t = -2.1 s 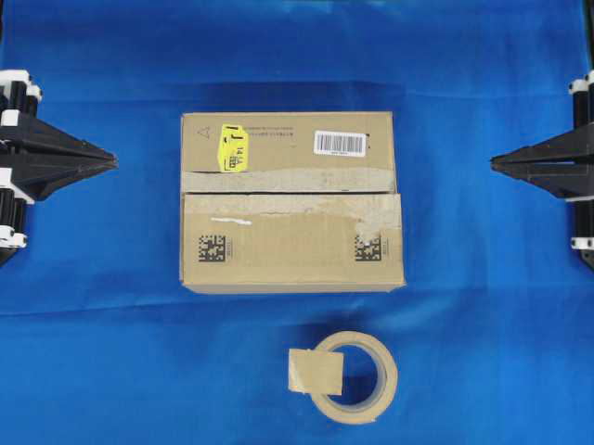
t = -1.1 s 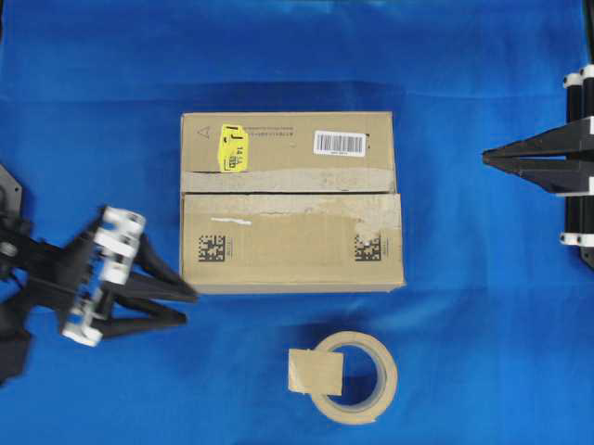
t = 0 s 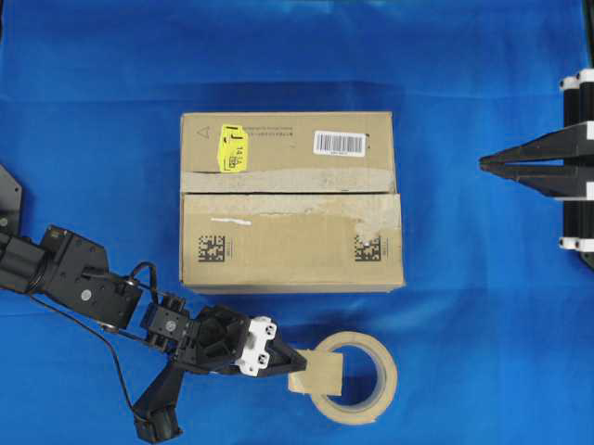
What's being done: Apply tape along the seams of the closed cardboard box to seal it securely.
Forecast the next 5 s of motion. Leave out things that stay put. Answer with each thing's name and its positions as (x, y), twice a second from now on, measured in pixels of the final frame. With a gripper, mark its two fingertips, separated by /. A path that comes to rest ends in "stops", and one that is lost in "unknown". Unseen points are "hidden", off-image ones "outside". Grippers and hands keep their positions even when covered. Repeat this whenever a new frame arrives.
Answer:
tan piece of tape: (316, 372) (317, 372) (319, 361) (334, 261) (329, 203) (313, 194) (305, 192) (301, 189) (301, 190) stops
robot's left gripper: (305, 370)/(284, 369) (296, 368)/(294, 369) (300, 364)/(298, 365) (321, 251)/(319, 253) (314, 192)/(312, 194) (294, 190)/(292, 191) (284, 191)/(281, 193) (279, 191)/(277, 192) stops
robot's right gripper: (493, 169)/(493, 160) (491, 171)/(490, 161) (488, 172)/(487, 162) (478, 174)/(477, 165) (461, 179)/(460, 169) (442, 185)/(442, 176) (403, 183)/(403, 175) (327, 180)/(327, 172) (309, 201)/(312, 156) (304, 205)/(307, 174) (309, 208)/(312, 177)

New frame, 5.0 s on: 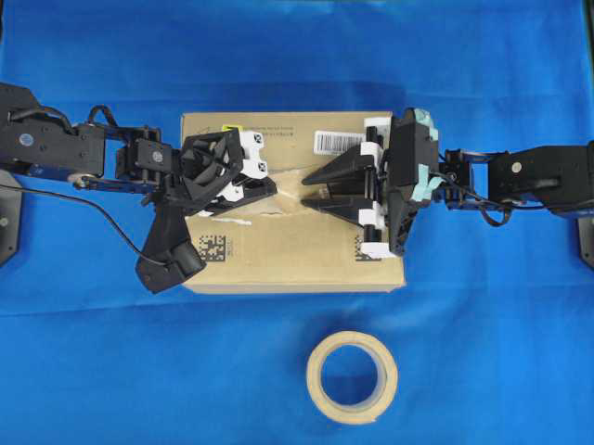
tan piece of tape: (296, 191) (295, 190) (292, 190) (289, 190) (286, 189) stops
robot's left gripper: (277, 193)/(274, 195) (289, 191)/(275, 198) (296, 184)/(264, 198) (288, 180)/(254, 194) (280, 180)/(246, 194) (288, 181)/(256, 197) (295, 158)/(284, 196) (281, 171)/(281, 176) (287, 176)/(287, 181) (294, 189)/(293, 194) (283, 186)/(283, 191)
robot's right gripper: (309, 208)/(312, 177) (309, 208)/(312, 178) (309, 208)/(312, 178) (309, 208)/(312, 178) (309, 208)/(312, 178) (309, 209)/(312, 178) (309, 209)/(312, 178) (309, 201)/(312, 170) (290, 163)/(291, 156) (281, 174)/(282, 168) (289, 188)/(290, 182)

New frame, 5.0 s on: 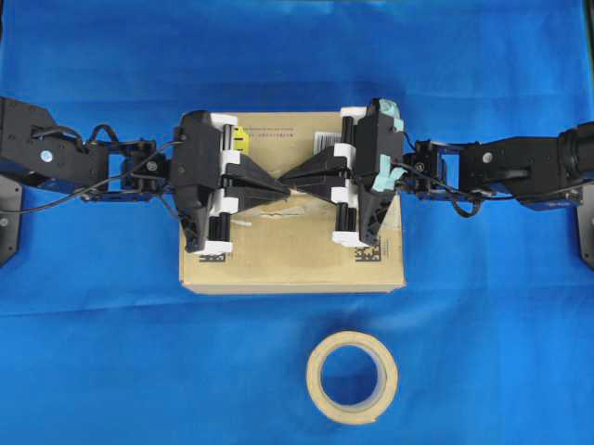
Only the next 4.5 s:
robot's left gripper: (281, 187)/(282, 191) (262, 187)/(262, 191) (291, 187)/(291, 192) (293, 199)/(293, 203) (275, 215)/(275, 219) (261, 215)/(261, 219) (193, 172)/(193, 177) (95, 168)/(95, 173) (91, 180)/(90, 185) (90, 180)/(90, 185)
robot's right gripper: (290, 188)/(291, 182) (314, 191)/(315, 185) (299, 177)/(299, 170) (280, 189)/(281, 182) (296, 203)/(297, 197) (319, 210)/(320, 204) (411, 172)/(411, 164) (509, 180)/(509, 172) (501, 193)/(500, 185) (501, 193)/(500, 185)

